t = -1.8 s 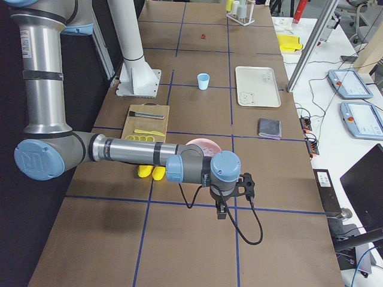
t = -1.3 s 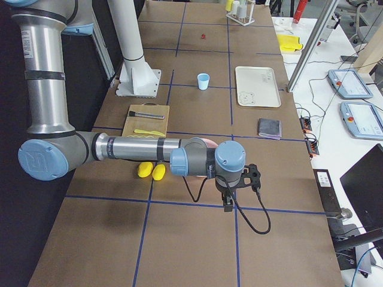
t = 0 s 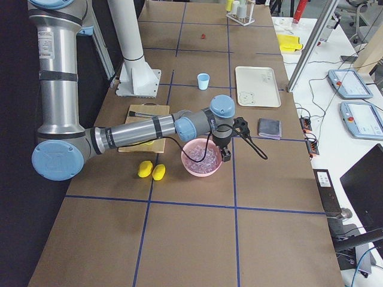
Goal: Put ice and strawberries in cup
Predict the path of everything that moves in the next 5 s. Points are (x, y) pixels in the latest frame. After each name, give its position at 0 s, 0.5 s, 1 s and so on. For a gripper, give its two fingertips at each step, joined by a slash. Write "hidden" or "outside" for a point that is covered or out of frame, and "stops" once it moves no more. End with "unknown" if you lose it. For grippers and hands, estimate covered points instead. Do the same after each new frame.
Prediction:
clear ice cube: (211, 166) (211, 166) (211, 166) (211, 166) (211, 166) (211, 166) (211, 166) (211, 165) (211, 163) (211, 160) (211, 144)
robot's right gripper: (219, 146)/(224, 160) (211, 149)/(217, 161) (207, 153)/(212, 164) (207, 155)/(212, 165) (208, 156)/(212, 166) (207, 157)/(212, 167) (205, 158)/(210, 168) (204, 159)/(209, 168) (205, 161)/(207, 167) (206, 161)/(208, 164) (207, 144)/(209, 147)

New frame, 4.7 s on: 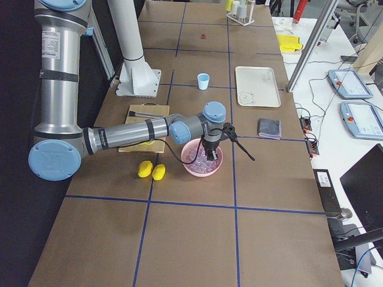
clear ice cube: (211, 159) (211, 129) (211, 99) (211, 76) (208, 75) (205, 74) (203, 73) hidden hidden hidden hidden
robot's right gripper: (207, 156)/(209, 159) (212, 131)/(214, 134) (217, 92)/(219, 96) (207, 71)/(208, 74) (203, 70)/(204, 73) (202, 72)/(202, 75) (201, 69)/(202, 74) (201, 65)/(203, 75) (206, 66)/(208, 77) (209, 76)/(213, 86) (206, 92)/(212, 103)

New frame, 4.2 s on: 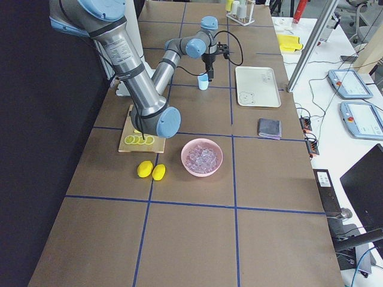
robot's right gripper: (207, 70)/(210, 81) (209, 80)/(213, 91) (204, 99)/(211, 109) (200, 115)/(209, 127) (197, 134)/(208, 146) (199, 145)/(209, 157) (199, 153)/(209, 165) (199, 154)/(208, 166) (198, 155)/(206, 165) (196, 155)/(203, 164) (195, 156)/(202, 165)

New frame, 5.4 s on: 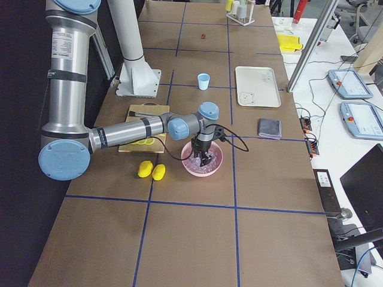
clear ice cube: (200, 163) (200, 162) (199, 161) (204, 142) (210, 118) (216, 94) (212, 88) (208, 81) (204, 75) hidden hidden
robot's right gripper: (196, 157)/(202, 166) (196, 159)/(201, 165) (196, 160)/(198, 163) (194, 145)/(196, 148) (201, 124)/(203, 127) (212, 92)/(213, 95) (209, 74)/(210, 77) (206, 71)/(206, 73) (203, 72)/(203, 75) (203, 69)/(204, 75) (203, 67)/(205, 75)

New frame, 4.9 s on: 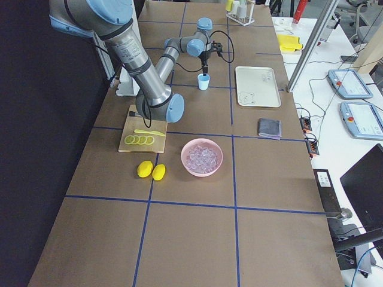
robot's right gripper: (203, 67)/(204, 75) (205, 67)/(206, 76) (206, 67)/(208, 76) (211, 74)/(213, 85) (212, 91)/(218, 102) (210, 110)/(219, 122) (207, 126)/(216, 138) (204, 132)/(212, 145) (202, 138)/(209, 152) (202, 145)/(209, 158) (204, 146)/(210, 159)

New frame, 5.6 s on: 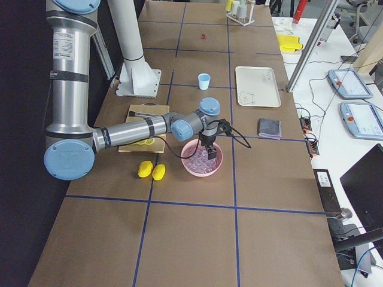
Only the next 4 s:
clear ice cube: (205, 157) (205, 157) (205, 157) (205, 157) (205, 156) (204, 152) (204, 147) (207, 125) (211, 100)
robot's right gripper: (203, 146)/(209, 158) (203, 147)/(208, 158) (202, 147)/(207, 157) (202, 148)/(207, 158) (202, 150)/(206, 158) (202, 152)/(204, 155) (201, 144)/(203, 148) (202, 127)/(204, 131) (208, 97)/(210, 100)

